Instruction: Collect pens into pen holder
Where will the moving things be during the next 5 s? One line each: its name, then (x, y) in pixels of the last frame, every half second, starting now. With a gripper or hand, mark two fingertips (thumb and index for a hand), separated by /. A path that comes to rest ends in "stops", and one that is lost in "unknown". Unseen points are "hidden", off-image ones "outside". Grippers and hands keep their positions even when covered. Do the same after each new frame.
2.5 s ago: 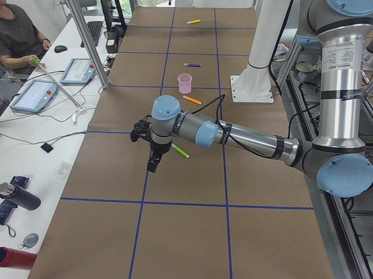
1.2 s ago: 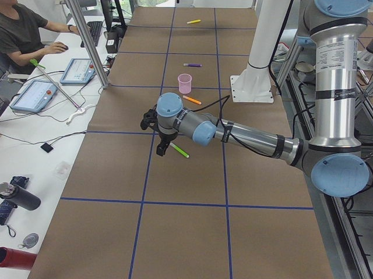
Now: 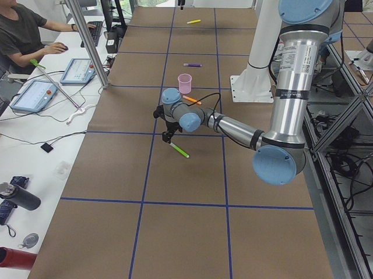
green pen: (180, 151) (180, 151) (180, 151) (180, 151) (180, 151) (180, 151) (179, 149) (175, 142) (171, 134) (166, 124) (163, 97)
hand on the right: (89, 28)/(96, 27) (91, 28)/(97, 27) (90, 28)/(96, 26) (89, 27)/(96, 26) (90, 28)/(96, 26) (90, 28)/(96, 26) (90, 28)/(96, 27) (86, 32)/(92, 32) (82, 35)/(87, 36) (79, 38)/(83, 40) (79, 38)/(83, 40)
robot's left gripper: (169, 142)/(180, 132) (172, 146)/(182, 137) (175, 148)/(185, 140) (176, 149)/(185, 143) (175, 150)/(183, 145) (175, 150)/(181, 146) (175, 151)/(181, 147) (176, 151)/(180, 148) (173, 144)/(175, 143) (161, 119)/(164, 118) (159, 92)/(161, 90)

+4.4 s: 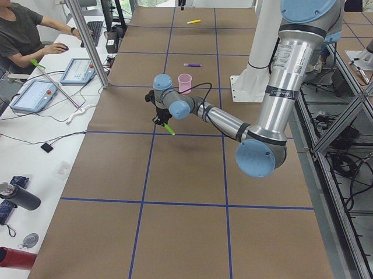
green pen: (167, 127) (164, 101) (167, 76) (174, 68) (181, 66) (182, 72) (184, 78) (185, 81) hidden hidden hidden
hand on the left: (61, 50)/(68, 48) (61, 50)/(68, 48) (61, 50)/(68, 48) (61, 50)/(68, 48) (61, 50)/(68, 48) (61, 50)/(68, 48) (61, 50)/(68, 49) (58, 49)/(65, 48) (52, 45)/(58, 46) (46, 41)/(51, 44) (42, 50)/(46, 52)
hand on the right: (79, 38)/(83, 40) (79, 38)/(83, 40) (79, 38)/(83, 40) (79, 38)/(83, 40) (77, 38)/(82, 40) (67, 42)/(72, 44) (56, 45)/(62, 47) (49, 47)/(54, 49) (47, 47)/(51, 49) (45, 47)/(48, 50) outside
robot's left gripper: (163, 123)/(165, 122) (159, 95)/(161, 94) (162, 72)/(164, 71) (174, 64)/(175, 63) (178, 65)/(180, 64) (178, 69)/(179, 68) (175, 70)/(181, 67) (161, 82)/(171, 76) (151, 101)/(159, 91) (151, 109)/(158, 97) (151, 109)/(158, 97)
robot's right gripper: (183, 11)/(180, 7) (183, 11)/(180, 7) (183, 11)/(180, 7) (182, 11)/(179, 7) (182, 11)/(179, 7) (182, 11)/(179, 7) (182, 13)/(180, 9) (185, 15)/(183, 11) (189, 20)/(187, 16) (192, 23)/(190, 20) (194, 24)/(192, 22)

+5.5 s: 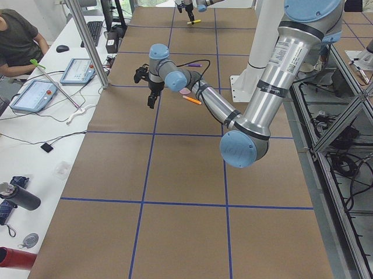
yellow pen: (194, 22) (192, 21) (191, 20) (182, 19) (173, 19) (174, 35) (176, 50) (177, 65) hidden hidden hidden
robot's right gripper: (194, 24)/(193, 22) (194, 24)/(194, 23) (192, 23)/(192, 22) (183, 18)/(183, 17) (170, 19)/(171, 19) (165, 37)/(165, 37) (169, 55)/(170, 54) (174, 65)/(174, 64) (176, 71)/(176, 70) (177, 73)/(177, 71) (179, 74)/(178, 69)

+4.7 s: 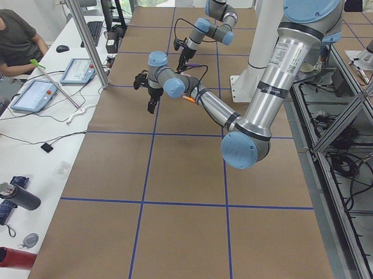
robot's left gripper: (152, 113)/(157, 101) (152, 112)/(157, 101) (154, 107)/(159, 96) (155, 105)/(160, 94) (155, 104)/(160, 92) stops
robot's right gripper: (178, 73)/(177, 71) (181, 71)/(180, 65) (179, 60)/(178, 55) (178, 55)/(179, 51) (182, 59)/(183, 54) (188, 65)/(189, 60) (190, 66)/(190, 62) stops

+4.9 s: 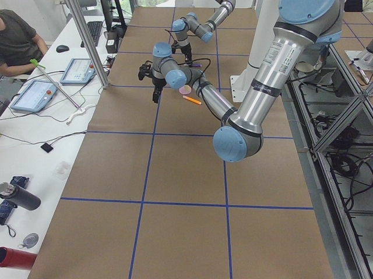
robot's left gripper: (156, 103)/(160, 91) (156, 102)/(161, 90) (158, 100)/(163, 88) (169, 97)/(174, 86) (171, 97)/(176, 86) (173, 97)/(178, 86) (173, 98)/(178, 87) (178, 99)/(183, 88) (186, 102)/(191, 93) (185, 99)/(191, 90) (184, 101)/(190, 93)
robot's right gripper: (191, 67)/(192, 64) (192, 66)/(192, 65) (185, 61)/(185, 60) (172, 59)/(172, 57) (170, 65)/(170, 64) (178, 74)/(178, 73) (180, 75)/(180, 74) (178, 70)/(179, 64) (173, 54)/(174, 48) (171, 46)/(172, 40) (173, 42)/(173, 36)

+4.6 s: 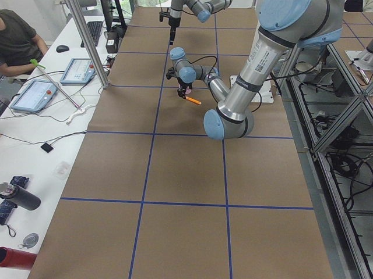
orange pen: (192, 100) (192, 100) (192, 100) (192, 100) (192, 100) (192, 100) (191, 100) (191, 97) (192, 91) (189, 82) (186, 73)
robot's left gripper: (185, 99)/(191, 90) (184, 101)/(190, 93) (186, 102)/(192, 93) (187, 102)/(193, 94) (188, 103)/(194, 95) (189, 103)/(194, 97) (190, 102)/(192, 99) (190, 101)/(191, 99) (190, 92)/(191, 91) (187, 82)/(188, 81) (183, 72)/(184, 71)
robot's right gripper: (171, 45)/(172, 39) (173, 42)/(173, 36) (174, 42)/(174, 36) (174, 42)/(174, 36) (174, 41)/(174, 35) (174, 41)/(174, 35) (174, 39)/(174, 33) (175, 38)/(175, 33) stops

